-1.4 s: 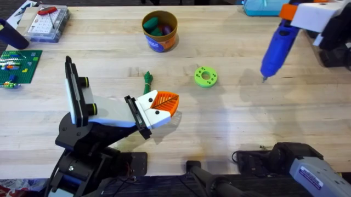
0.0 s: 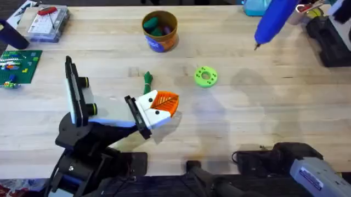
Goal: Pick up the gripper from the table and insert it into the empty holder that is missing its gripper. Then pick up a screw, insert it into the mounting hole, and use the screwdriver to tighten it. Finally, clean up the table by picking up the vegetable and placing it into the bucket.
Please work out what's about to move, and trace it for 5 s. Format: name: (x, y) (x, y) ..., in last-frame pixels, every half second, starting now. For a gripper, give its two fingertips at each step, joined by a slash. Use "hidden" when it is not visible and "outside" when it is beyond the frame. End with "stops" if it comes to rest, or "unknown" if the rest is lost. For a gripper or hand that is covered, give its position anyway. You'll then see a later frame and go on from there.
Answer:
blue electric screwdriver: (282, 3) (250, 2) (218, 1) (197, 4) (183, 8) (170, 12) (158, 20) (147, 32) (134, 39) (124, 45) (119, 49)
right gripper: outside outside outside outside outside (152, 1)/(152, 0) (145, 11)/(145, 1) (133, 26)/(132, 2) (121, 39)/(118, 11) (112, 47)/(109, 19) (108, 51)/(104, 23)

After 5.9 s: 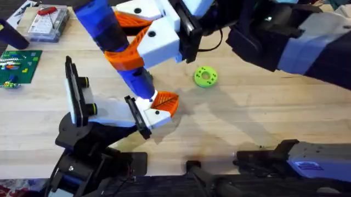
blue electric screwdriver: (116, 50) (116, 51) (116, 51) (123, 38) (131, 25) (142, 22) (172, 21) (177, 19) (182, 17) (194, 20) (215, 29)
right gripper: (105, 53)/(101, 25) (104, 54)/(101, 27) (105, 54)/(101, 27) (108, 32)/(107, 14) (111, 10)/(112, 0) (124, 5)/(125, 0) (160, 3)/(162, 0) outside outside outside outside

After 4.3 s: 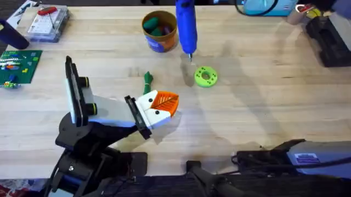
blue electric screwdriver: (185, 16) (207, 25) (228, 35) (232, 43) (234, 50) stops
left gripper: (178, 95)/(179, 97) (178, 95)/(179, 97) (178, 95)/(179, 97) (175, 91)/(181, 101) (168, 86)/(181, 102) (149, 73)/(169, 84) (129, 60)/(157, 67) (127, 66)/(154, 70) (134, 78)/(159, 82) stops
right gripper: outside outside (216, 39)/(222, 21) (217, 51)/(223, 29) (224, 57)/(231, 33) (242, 35)/(257, 19) (260, 13)/(283, 5) (253, 48)/(282, 48) (245, 77)/(274, 74) stops

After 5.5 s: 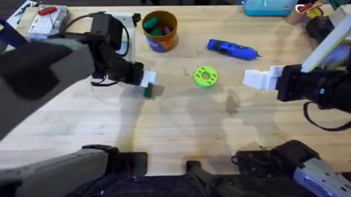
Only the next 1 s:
left gripper: (134, 78)/(156, 82) (134, 74)/(153, 77) (139, 70)/(149, 73)
right gripper: (245, 74)/(273, 72) (247, 68)/(278, 67) (251, 67)/(280, 65)

